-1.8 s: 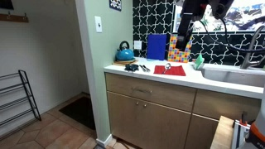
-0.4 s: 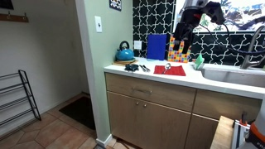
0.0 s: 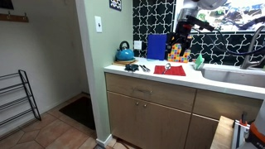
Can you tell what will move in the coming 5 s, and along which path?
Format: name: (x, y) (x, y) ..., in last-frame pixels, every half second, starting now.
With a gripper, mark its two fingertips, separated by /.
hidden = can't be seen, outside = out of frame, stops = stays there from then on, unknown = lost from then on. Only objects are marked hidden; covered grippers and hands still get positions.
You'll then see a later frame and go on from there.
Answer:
gripper: (181, 57)/(169, 54) (181, 58)/(168, 57) (180, 62)/(168, 61) (179, 61)/(167, 61) (177, 64)/(165, 64) (174, 67)/(163, 66) (171, 69)/(162, 69) (169, 71)/(162, 70) (166, 72)/(163, 71) (165, 70)/(164, 70) (167, 65)/(166, 65)

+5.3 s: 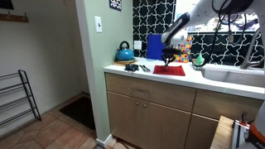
red cloth: (169, 70) (169, 70) (169, 70) (169, 70) (170, 71) (171, 72) (173, 73) stops
gripper: (167, 66)/(166, 65) (166, 67)/(165, 67) (166, 68)/(165, 68) (166, 68)/(165, 68) (166, 68)/(165, 68) (167, 69)/(166, 69) (169, 70)/(167, 70) (171, 70)/(167, 70) (172, 69)/(168, 69) (172, 67)/(168, 67) (168, 66)/(164, 66)

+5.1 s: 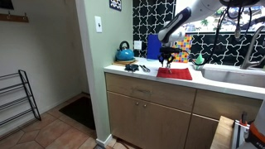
red cloth: (174, 74) (174, 74) (174, 74) (174, 74) (173, 74) (173, 74) (175, 74) (177, 73) (179, 73) (180, 73) (181, 73)
gripper: (167, 67)/(163, 67) (163, 68)/(159, 68) (162, 70)/(158, 70) (160, 72)/(156, 73) (160, 72)/(155, 73) (157, 72)/(157, 72) (160, 72)/(159, 72) (162, 70)/(162, 70) (166, 69)/(166, 69) (171, 68)/(170, 68) (175, 69)/(174, 69)

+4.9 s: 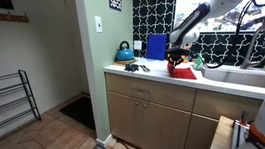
gripper: (174, 69)/(173, 68) (177, 70)/(177, 70) (180, 71)/(179, 71) (180, 74)/(179, 74) (184, 72)/(177, 71) (190, 69)/(179, 69) (195, 69)/(184, 69) (195, 69)/(184, 69) (196, 72)/(185, 71) (196, 74)/(186, 73) (193, 74)/(187, 73)

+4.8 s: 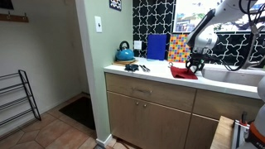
red cloth: (183, 73) (183, 72) (182, 72) (182, 72) (180, 71) (177, 70) (175, 70) (175, 71) (175, 70) (178, 70) (180, 70)
gripper: (194, 74)/(188, 73) (192, 73)/(187, 72) (189, 71)/(187, 71) (185, 68)/(185, 67) (181, 65)/(181, 65) (175, 64)/(174, 64) (170, 64)/(170, 64) (168, 67)/(167, 67) (168, 70)/(168, 70) (171, 70)/(166, 71) (175, 67)/(167, 68)

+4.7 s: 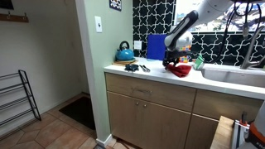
gripper: (173, 68)/(166, 70) (176, 66)/(167, 68) (176, 66)/(167, 66) (177, 66)/(166, 65) (175, 64)/(165, 62) (174, 66)/(165, 63) (177, 67)/(167, 66) (177, 70)/(167, 70) (180, 71)/(171, 72) (178, 72)/(174, 73) (176, 72)/(175, 72)

